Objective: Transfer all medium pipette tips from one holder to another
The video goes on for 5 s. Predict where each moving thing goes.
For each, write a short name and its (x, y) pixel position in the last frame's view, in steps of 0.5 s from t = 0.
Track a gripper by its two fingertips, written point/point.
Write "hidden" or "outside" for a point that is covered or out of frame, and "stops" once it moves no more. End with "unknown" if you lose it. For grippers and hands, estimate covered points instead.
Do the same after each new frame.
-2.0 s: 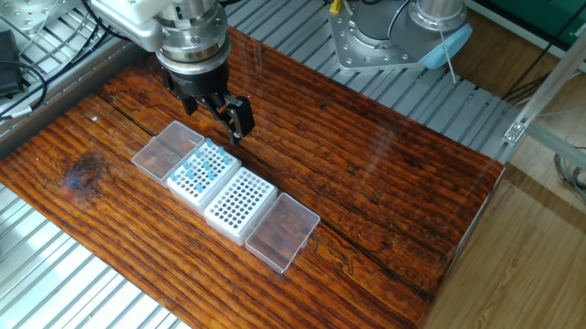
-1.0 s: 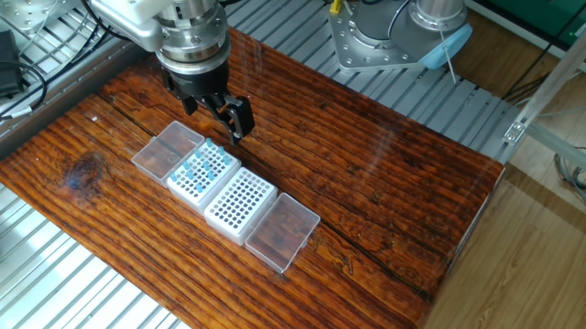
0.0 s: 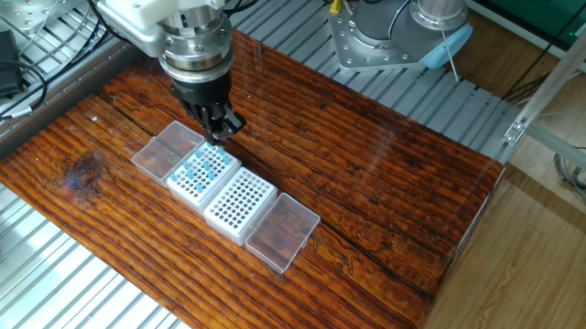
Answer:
gripper: (217, 140)/(216, 139) (218, 141)/(218, 141) (220, 143)/(219, 143) (225, 143)/(224, 142) (229, 133)/(229, 132) (226, 133)/(221, 130) (230, 151)/(207, 139) (228, 162)/(205, 151) (229, 167)/(210, 158) (231, 166)/(214, 158) (231, 168)/(216, 161)

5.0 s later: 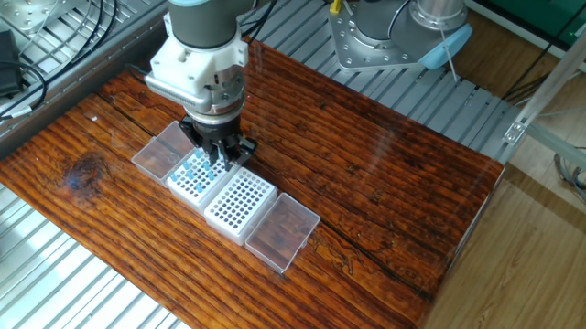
gripper: (231, 168)/(216, 161) (232, 168)/(218, 162) (234, 166)/(220, 161) (233, 164)/(220, 159) (230, 162)/(225, 160) (229, 161)/(228, 160) (227, 159)/(226, 158) (223, 156)/(222, 156) (221, 151)/(221, 151) (224, 148)/(223, 148) (239, 154)/(238, 154)

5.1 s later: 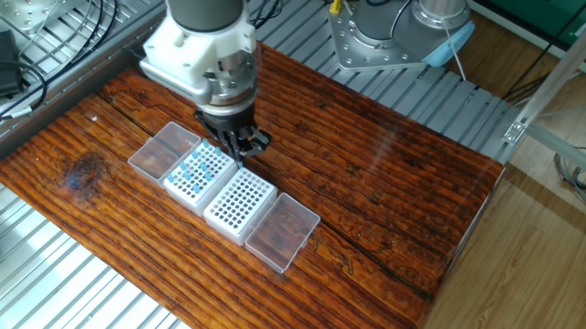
gripper: (239, 154)/(239, 154) (244, 157)/(243, 157) (242, 156)/(242, 156) (243, 156)/(243, 156) (243, 156)/(243, 155) (247, 157)/(239, 154) (247, 159)/(239, 155) (249, 161)/(237, 155) (246, 161)/(234, 155) (218, 172)/(204, 165) (208, 180)/(195, 173)

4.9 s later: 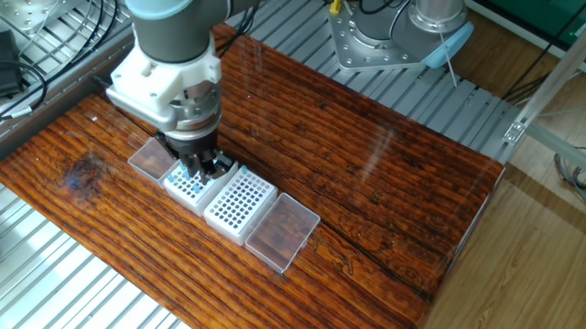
blue pipette tip: (207, 175) (207, 175) (207, 175) (207, 175) (207, 175) (207, 174) (206, 173) (204, 170) (206, 165) (235, 167) (248, 172)
gripper: (209, 179)/(195, 172) (209, 181)/(196, 174) (213, 181)/(200, 174) (215, 179)/(202, 173) (215, 178)/(205, 173) (214, 178)/(207, 174) (214, 177)/(207, 174) (212, 172)/(205, 169) (211, 162)/(204, 159) (235, 164)/(229, 161) (266, 167)/(262, 164)

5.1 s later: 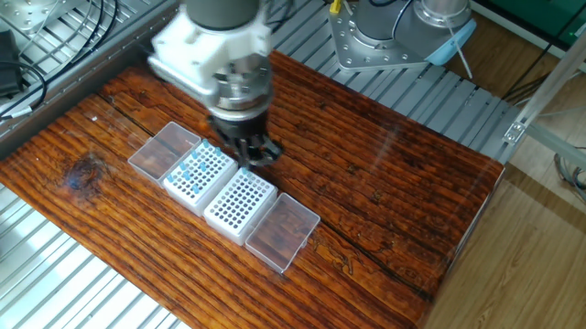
blue pipette tip: (249, 174) (249, 174) (249, 174) (253, 175) (267, 180) stops
gripper: (271, 168)/(267, 165) (274, 168)/(270, 166) (271, 168)/(268, 166) (272, 170)/(268, 167) (276, 175)/(265, 168) (275, 177)/(263, 169) (241, 178)/(229, 171) (207, 183)/(194, 177) (193, 192)/(180, 186) (198, 196)/(186, 191) (202, 195)/(190, 190)

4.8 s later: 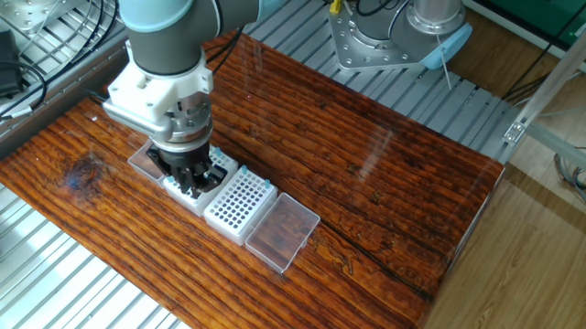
blue pipette tip: hidden (195, 188) (195, 188) (194, 186) (195, 183) (196, 175) (209, 176) (232, 177) (244, 177) stops
gripper: (200, 196)/(188, 190) (203, 194)/(191, 188) (202, 191)/(194, 188) (202, 190)/(195, 187) (201, 183)/(195, 180) (201, 174)/(195, 171) (211, 171)/(205, 168) (238, 174)/(233, 172) (250, 175)/(245, 172) stops

